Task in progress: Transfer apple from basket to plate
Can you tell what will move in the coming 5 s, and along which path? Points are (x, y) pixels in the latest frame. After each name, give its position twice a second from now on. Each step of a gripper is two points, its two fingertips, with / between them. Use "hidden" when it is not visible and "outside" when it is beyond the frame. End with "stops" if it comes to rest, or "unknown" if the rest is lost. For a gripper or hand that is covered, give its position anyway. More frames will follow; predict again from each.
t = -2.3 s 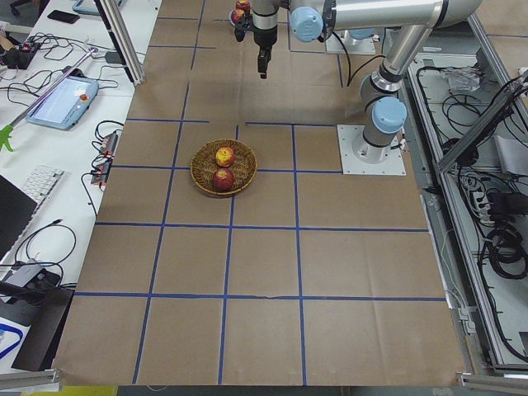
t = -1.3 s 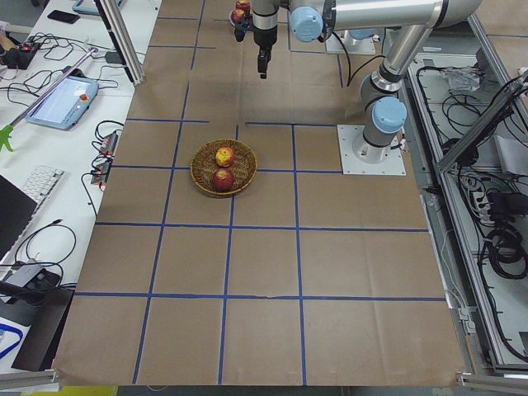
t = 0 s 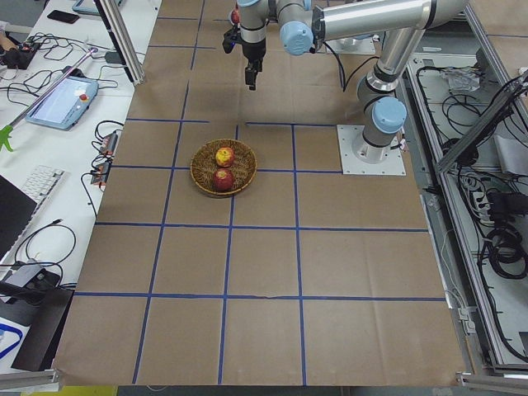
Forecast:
yellow-red apple: (224, 157) (224, 157) (224, 157) (224, 157) (224, 157) (224, 157) (230, 136) (237, 110) (243, 87) (246, 82) (249, 77)
robot's left gripper: (254, 89)/(260, 72) (233, 117)/(241, 100) (224, 139)/(233, 123) (222, 155)/(231, 138) (220, 162)/(229, 145) (222, 165)/(230, 148) (224, 164)/(230, 152) (225, 139)/(228, 128) (244, 95)/(244, 86) (253, 81)/(250, 73) (252, 82)/(250, 74)

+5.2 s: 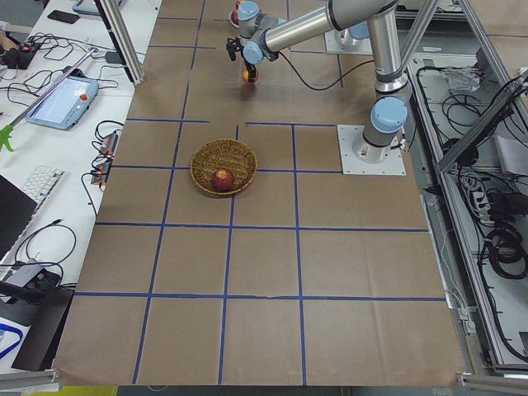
robot's left gripper: (252, 82)/(249, 74) (252, 83)/(249, 75) (251, 82)/(248, 70) (250, 74)/(247, 60) (258, 63)/(260, 48) (272, 65)/(277, 49) (275, 70)/(280, 54) (271, 70)/(276, 55) stops
robot's right gripper: outside outside outside outside outside (249, 9)/outside (243, 44)/(245, 32) (241, 72)/(243, 59) (246, 81)/(248, 69) (250, 84)/(251, 72) (248, 82)/(249, 74)

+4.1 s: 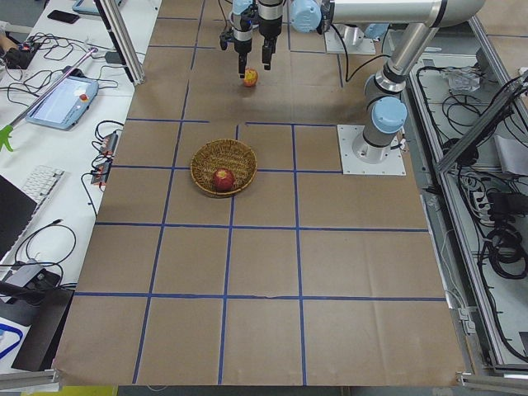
yellow-red apple: (249, 78) (248, 73) (246, 69) (243, 42) (240, 11) (241, 3) stops
robot's right gripper: (247, 82)/(248, 70) (250, 84)/(251, 73) (248, 81)/(249, 73) (242, 56)/(244, 48) (240, 16)/(240, 8) outside (250, 1)/outside (248, 7)/(246, 0) (246, 7)/outside (246, 2)/outside outside

